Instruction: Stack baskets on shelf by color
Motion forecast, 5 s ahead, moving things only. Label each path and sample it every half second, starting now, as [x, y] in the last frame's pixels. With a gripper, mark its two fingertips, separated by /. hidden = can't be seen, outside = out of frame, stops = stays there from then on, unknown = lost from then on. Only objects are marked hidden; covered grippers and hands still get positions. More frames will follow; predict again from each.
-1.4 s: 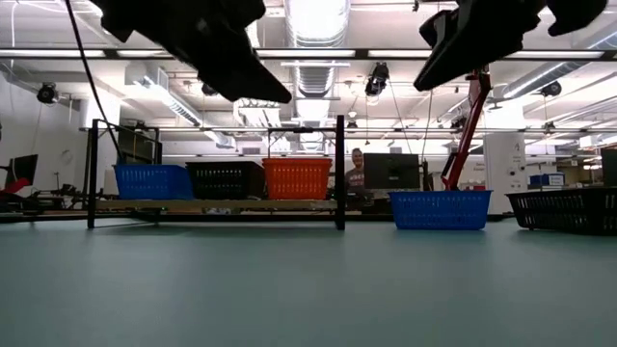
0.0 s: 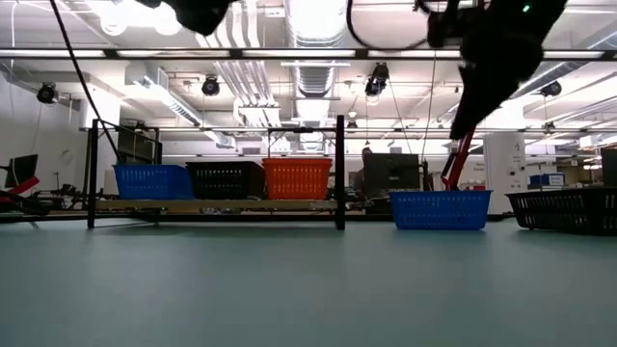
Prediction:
blue plastic basket: [441, 210] [441, 210] [441, 210] [440, 209] [437, 205] [434, 201] [429, 201] [404, 210] stops
robot's left gripper: outside outside outside outside outside outside outside outside [314, 65]/[313, 64] [370, 106]/[370, 106] [419, 173]/[421, 178]
robot's right gripper: [449, 150]/[451, 149] [433, 173]/[439, 170] [443, 205]/[448, 199] [431, 213]/[431, 212] [400, 182]/[400, 182] [450, 196]/[450, 196] [399, 201]/[399, 201] [397, 156]/[397, 156] [383, 104]/[383, 104] [407, 31]/[407, 31] [426, 22]/[426, 22]

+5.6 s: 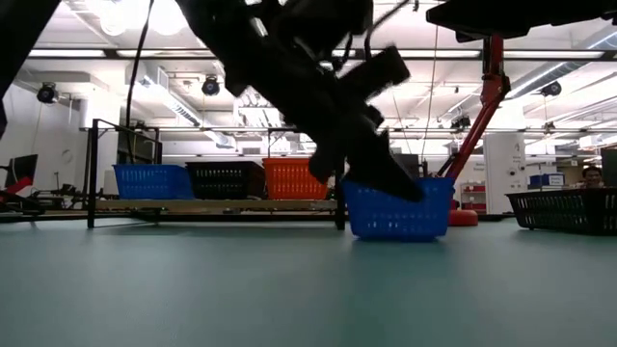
blue plastic basket: [398, 208] [305, 99] [249, 116] [193, 133] [161, 144] [164, 144] [165, 145] [161, 161] [156, 177] stops
robot's left gripper: [418, 190]/[419, 190] [313, 82]/[313, 82] [200, 68]/[200, 68] [168, 114]/[168, 114] [168, 143]/[168, 143] [167, 141]/[167, 141] [167, 143]/[167, 143] [169, 140]/[165, 144] [187, 114]/[185, 114] [203, 72]/[201, 67] [222, 47]/[221, 40]
robot's right gripper: [426, 26]/[426, 26] [428, 31]/[428, 31] [430, 30]/[430, 30] [430, 30]/[430, 30] [430, 32]/[430, 32] [430, 31]/[430, 31] [430, 32]/[430, 32] [430, 34]/[430, 34] [430, 37]/[430, 37] [424, 22]/[424, 22] outside

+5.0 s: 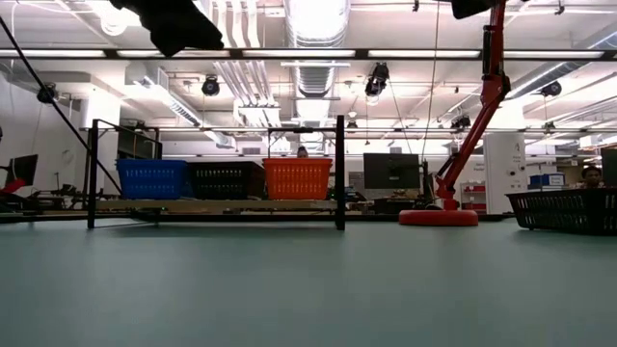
black plastic basket: [573, 211] [573, 211] [573, 211] [573, 211] [573, 211] [573, 211] [570, 189] [463, 110] [366, 79] [270, 48] [245, 93]
robot's left gripper: [222, 47]/[221, 40] [248, 26]/[247, 17] outside outside outside outside outside [230, 15]/[229, 9] outside outside outside
robot's right gripper: outside [535, 19]/[535, 19] [613, 117]/[613, 117] outside outside outside/[604, 207] [592, 204]/[592, 204] [442, 90]/[442, 90] [324, 21]/[324, 21] [250, 18]/[250, 18] [230, 62]/[230, 62]

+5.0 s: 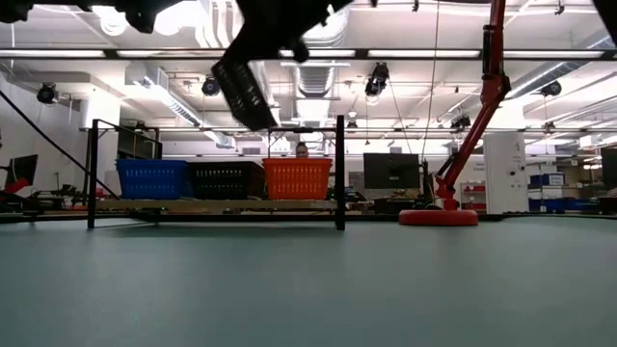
black plastic basket: [245, 93] [241, 138] [236, 152] [231, 165] [228, 176] stops
robot's left gripper: outside outside outside outside outside [223, 0]/outside outside outside outside outside outside
robot's right gripper: [230, 62]/[230, 62] [219, 110]/[219, 110] [219, 118]/[225, 118] [215, 113]/[224, 113] [240, 67]/[242, 68] [300, 69]/[300, 69] [345, 31]/[345, 31] [365, 29]/[365, 29] [371, 34]/[371, 34] [372, 34]/[372, 34] [373, 39]/[373, 39]

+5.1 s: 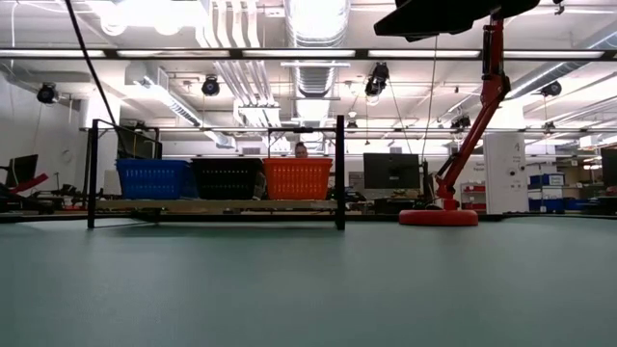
blue plastic basket: hidden [148, 38] [175, 109] [160, 139] [159, 142] [159, 145] [159, 147] [159, 147] [160, 148] [160, 148] [158, 160]
robot's left gripper: outside outside [172, 94]/[172, 94] [153, 127]/[153, 127] [157, 130]/[157, 130] [163, 131]/[160, 132] [158, 120]/[151, 120] [155, 114]/[155, 114] [160, 121]/[160, 121] [159, 124]/[159, 124] [155, 130]/[155, 130]

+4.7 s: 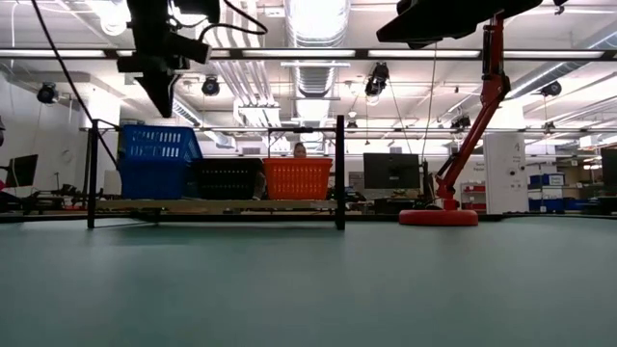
blue plastic basket: [160, 148] [156, 169] [155, 173] [151, 173] stops
robot's left gripper: [167, 117]/[167, 117] [167, 119]/[167, 119] [184, 136]/[184, 136] [145, 155]/[145, 155] [191, 123]/[191, 123] [224, 65]/[224, 65] outside outside outside outside outside
robot's right gripper: [376, 46]/[376, 46] [376, 46]/[376, 46] [376, 46]/[376, 46] [376, 46]/[376, 46] [379, 48]/[379, 48] [431, 26]/[431, 26] outside outside outside outside outside

